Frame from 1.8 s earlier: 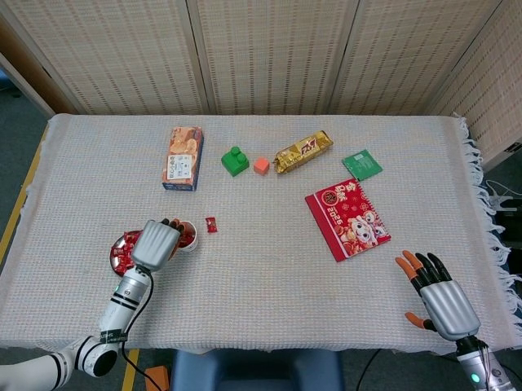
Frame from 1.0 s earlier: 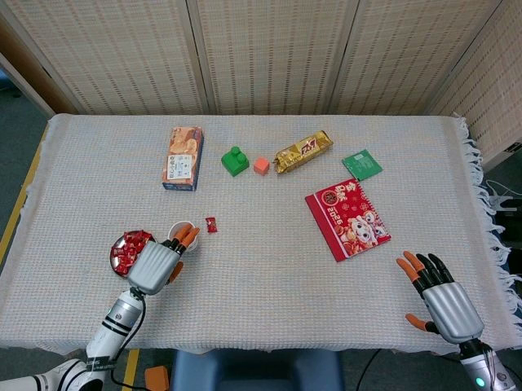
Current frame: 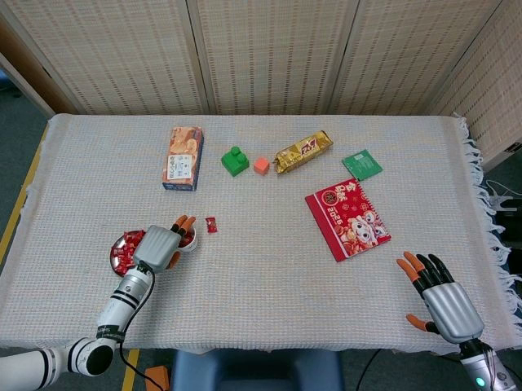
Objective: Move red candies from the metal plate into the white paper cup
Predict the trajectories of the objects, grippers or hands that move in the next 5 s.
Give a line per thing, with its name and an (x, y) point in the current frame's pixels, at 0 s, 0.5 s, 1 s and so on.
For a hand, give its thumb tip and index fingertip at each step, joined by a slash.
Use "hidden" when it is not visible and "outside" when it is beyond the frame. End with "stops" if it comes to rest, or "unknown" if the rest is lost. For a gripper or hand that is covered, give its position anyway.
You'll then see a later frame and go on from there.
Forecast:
white paper cup: (184, 235) (181, 235) (169, 221) (166, 213) stops
left robot hand: (179, 253)/(195, 218) (177, 248)/(190, 220) (167, 232)/(176, 206) (167, 227)/(178, 194) (177, 232)/(189, 197) (198, 244)/(215, 217) (206, 238)/(215, 213) (209, 235)/(219, 210) (211, 231)/(221, 214) (211, 229)/(219, 221) (205, 229)/(210, 218)

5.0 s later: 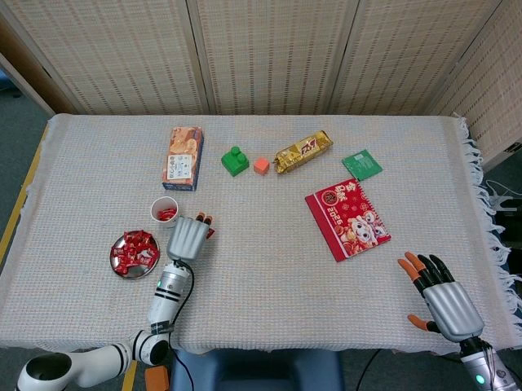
red wrapped candy: (207, 231) (171, 215) hidden (166, 213) stops
red wrapped candy: (133, 257) hidden hidden hidden hidden hidden hidden hidden hidden (139, 315) (139, 315)
left robot hand: (205, 229)/(210, 218) (168, 213)/(171, 199) (163, 220)/(168, 194) (145, 242)/(150, 212) (136, 257)/(142, 227) (139, 255)/(144, 236) (142, 255)/(148, 239) (139, 254)/(142, 242) (138, 252)/(141, 241) (135, 246)/(137, 235) (140, 232)/(141, 219)

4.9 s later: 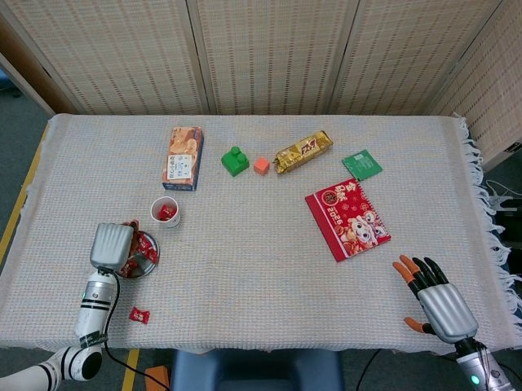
red wrapped candy: (139, 315) (139, 315) (139, 315) (139, 315) (139, 315) (139, 315) (139, 315) (139, 315) (139, 315) (139, 315) (137, 292)
red wrapped candy: (142, 243) (164, 223) (173, 209) (171, 209) stops
left robot hand: (135, 235)/(136, 222) (158, 217)/(159, 204) (168, 204)/(169, 191) (167, 204)/(168, 191) (165, 206)/(168, 185) (163, 210)/(168, 185) (155, 235)/(164, 208) (141, 287)/(151, 264) (134, 319)/(142, 302) (137, 318)/(140, 308) (134, 296)/(136, 286)

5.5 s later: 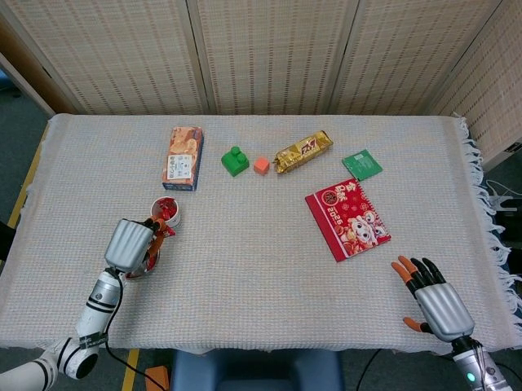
red wrapped candy: (166, 231) (173, 213) (193, 225) (198, 229) (198, 229) hidden hidden hidden hidden hidden hidden
left robot hand: (163, 234)/(164, 222) (169, 213)/(171, 201) (167, 210)/(172, 194) (185, 236)/(196, 216) (207, 245)/(225, 222) (198, 237)/(210, 216) (195, 232)/(202, 219) (192, 225)/(198, 213) (166, 208)/(169, 192) (169, 212)/(174, 197) (166, 220)/(172, 199)

